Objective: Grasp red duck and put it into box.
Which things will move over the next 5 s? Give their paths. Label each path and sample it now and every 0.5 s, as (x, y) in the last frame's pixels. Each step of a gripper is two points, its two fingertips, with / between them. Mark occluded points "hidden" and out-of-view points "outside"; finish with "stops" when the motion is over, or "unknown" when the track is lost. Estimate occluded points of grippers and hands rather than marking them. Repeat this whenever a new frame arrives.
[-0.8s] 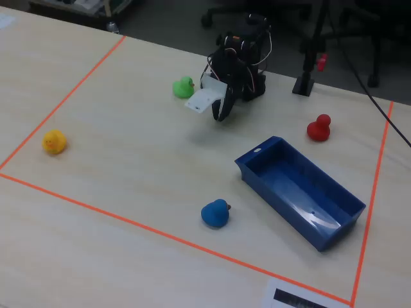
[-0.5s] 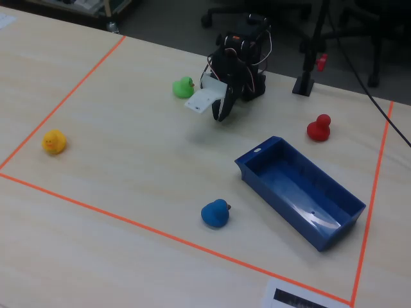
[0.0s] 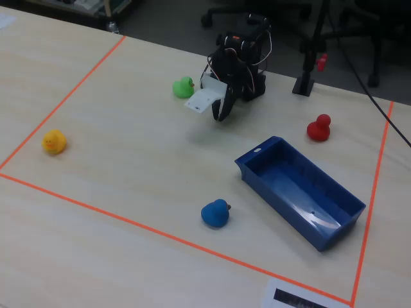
gripper: (218, 121)/(218, 121) (218, 121)/(218, 121) (218, 121)/(218, 121) (219, 121)/(219, 121) (218, 120)/(227, 125) (257, 98)/(284, 105) (305, 104)/(337, 106) (308, 111)/(342, 112) (314, 114)/(347, 112) (314, 120)/(347, 119) (311, 123)/(343, 122)

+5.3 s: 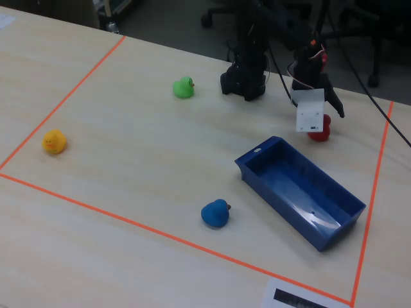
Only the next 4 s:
red duck: (319, 129) (320, 130) (319, 130) (307, 120) (300, 125) (299, 144) (309, 191) (316, 224) (315, 224)
gripper: (312, 123)/(339, 122) (312, 124)/(336, 123) (312, 128)/(332, 127) (307, 121)/(312, 121) (295, 114)/(300, 114) (299, 141)/(304, 141) (292, 170)/(317, 177) (229, 91)/(229, 91) (215, 114)/(215, 114)

